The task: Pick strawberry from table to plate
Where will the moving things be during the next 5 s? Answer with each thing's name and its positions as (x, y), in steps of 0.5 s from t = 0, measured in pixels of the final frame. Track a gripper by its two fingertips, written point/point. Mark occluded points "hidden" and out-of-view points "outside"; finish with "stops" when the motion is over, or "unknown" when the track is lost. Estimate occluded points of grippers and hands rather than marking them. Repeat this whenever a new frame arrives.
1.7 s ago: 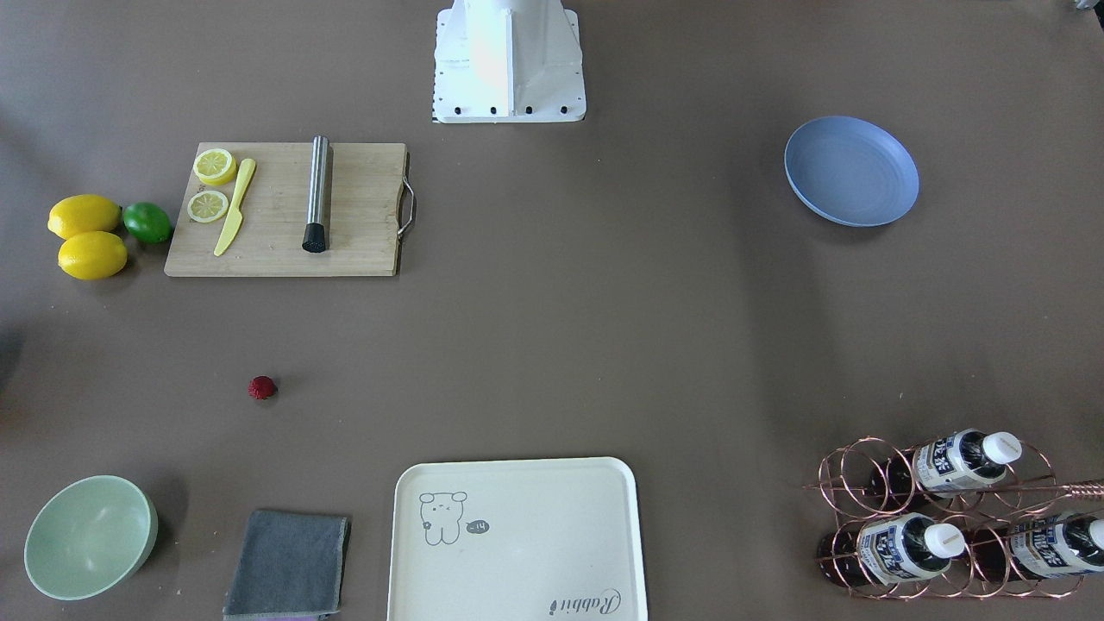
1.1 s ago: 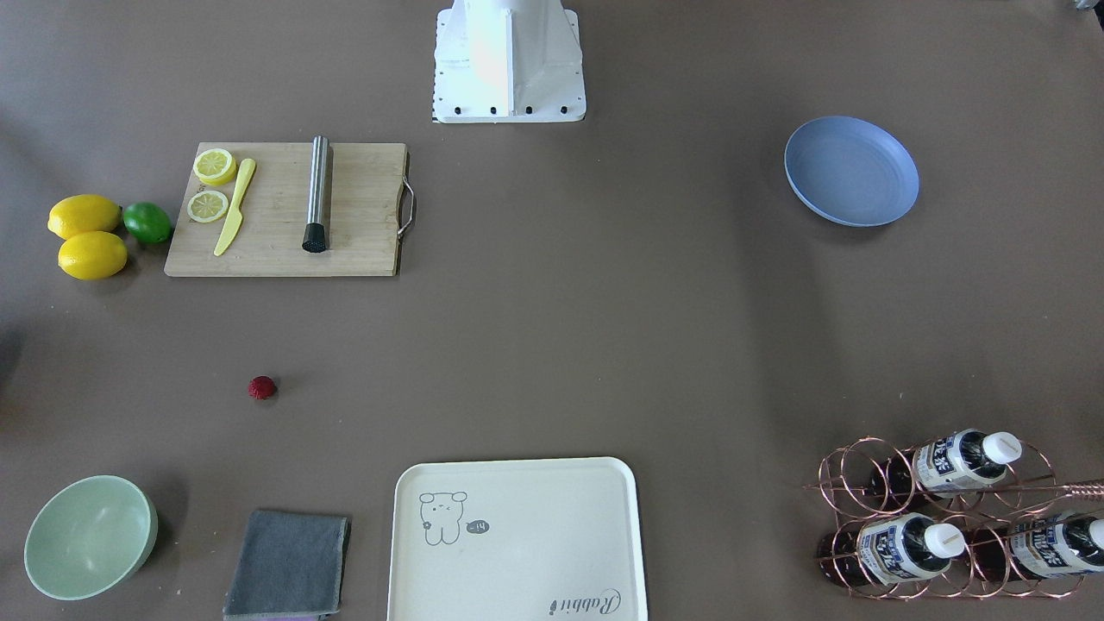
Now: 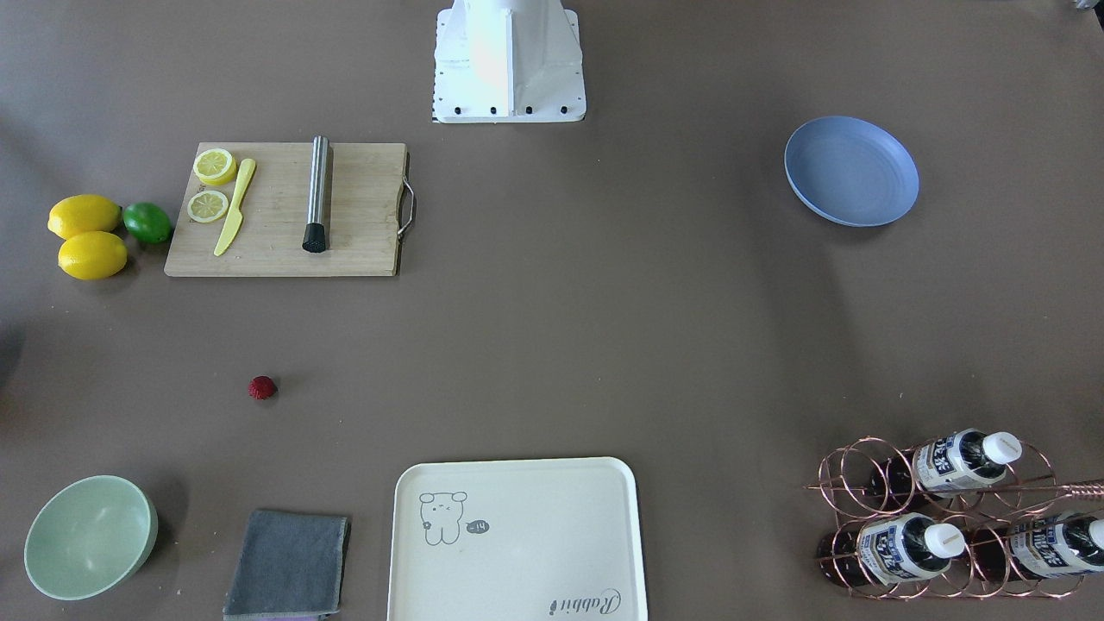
blue plate: (852, 171) (852, 171) (852, 171) (852, 171) (852, 171) (852, 171) (852, 171) (851, 171) (849, 171) (814, 184) (734, 220)
robot's left gripper: outside outside outside (1092, 253)/(1043, 225) (1020, 240)/(975, 212) (966, 236)/(925, 206) (933, 231)/(900, 203) (906, 225)/(884, 204) (890, 220)/(880, 210) (866, 222)/(864, 220) (806, 255)/(804, 253)

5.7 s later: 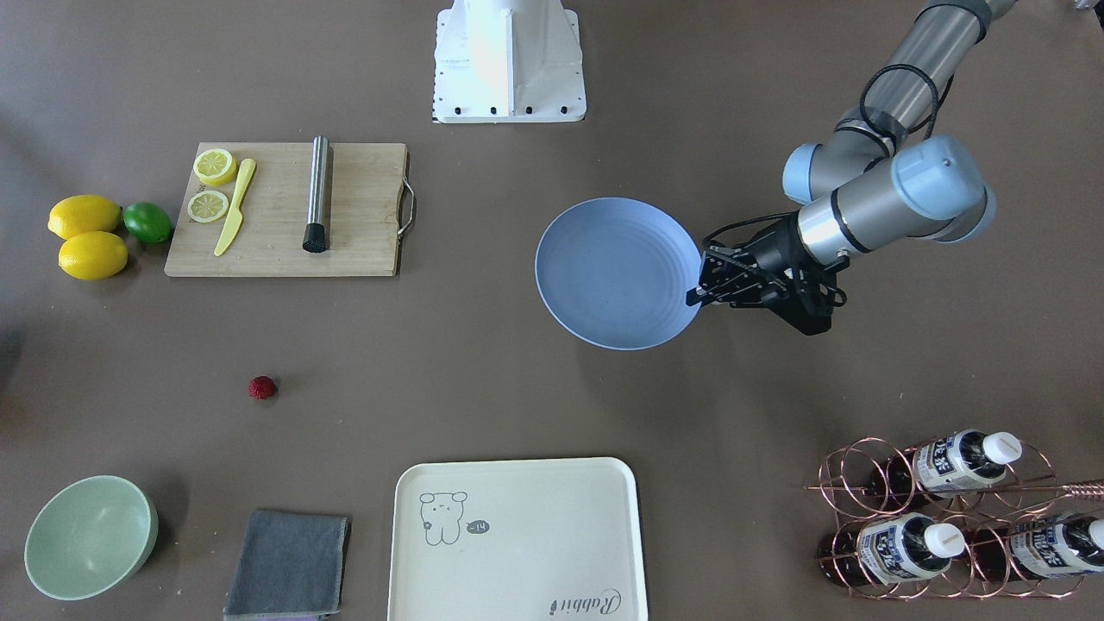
blue plate: (619, 273) (568, 303) (527, 324) (514, 321) stops
robot's left gripper: (688, 303)/(686, 301) (623, 327)/(621, 326) (598, 343)/(596, 342) (585, 339)/(582, 338) (593, 342)/(572, 333) (689, 365)/(634, 344) (872, 393)/(811, 366) outside/(1034, 351) outside outside outside
robot's right gripper: outside outside outside outside outside outside outside outside outside (109, 349)/(37, 350) (239, 369)/(176, 365)

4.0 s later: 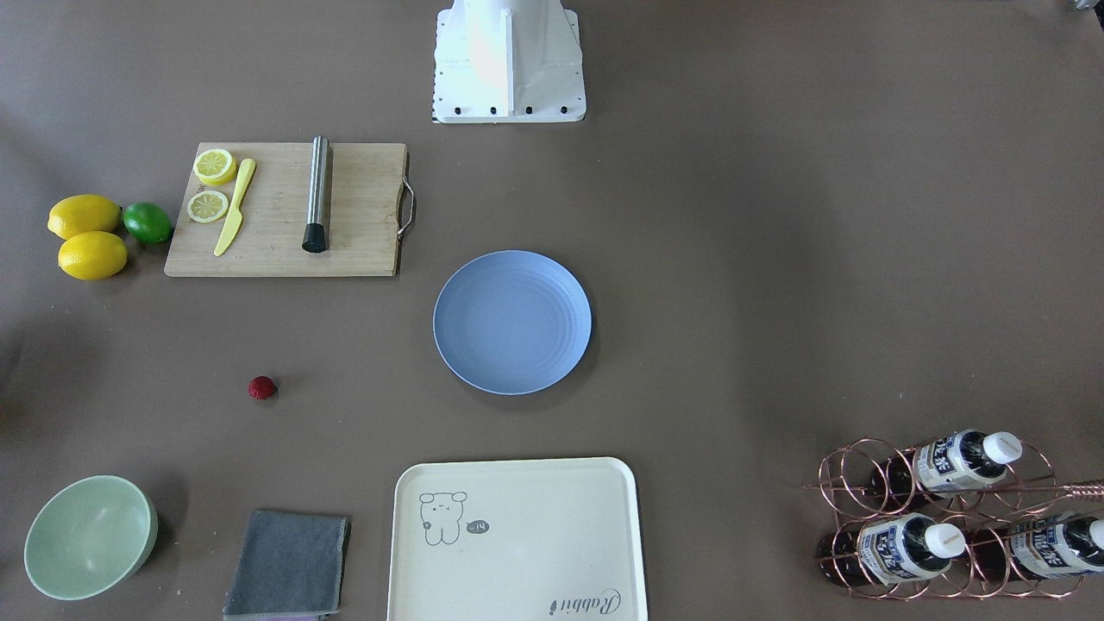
red strawberry: (262, 388) (262, 388) (262, 388) (262, 388) (263, 388) (264, 388) (265, 388) (328, 373) (409, 352) (476, 325) (502, 316)
robot's right gripper: outside (99, 348)/(26, 348) (235, 368)/(171, 365) (280, 371)/(223, 368) (283, 378)/(233, 376) (286, 390)/(241, 390) (282, 391)/(251, 391) (305, 385)/(282, 385) (421, 357)/(400, 352) (497, 322)/(478, 316) (518, 323)/(499, 316)

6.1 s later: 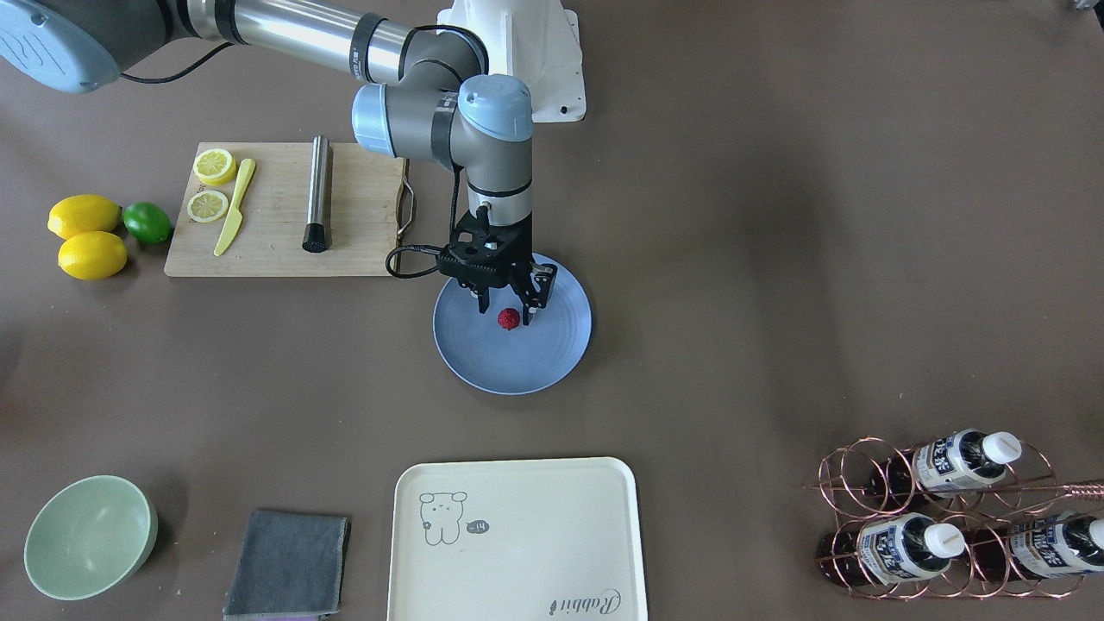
robot's right gripper: (525, 322)/(488, 313) (509, 343)/(448, 328) (353, 379)/(284, 365) (135, 347)/(50, 342) outside outside outside stops

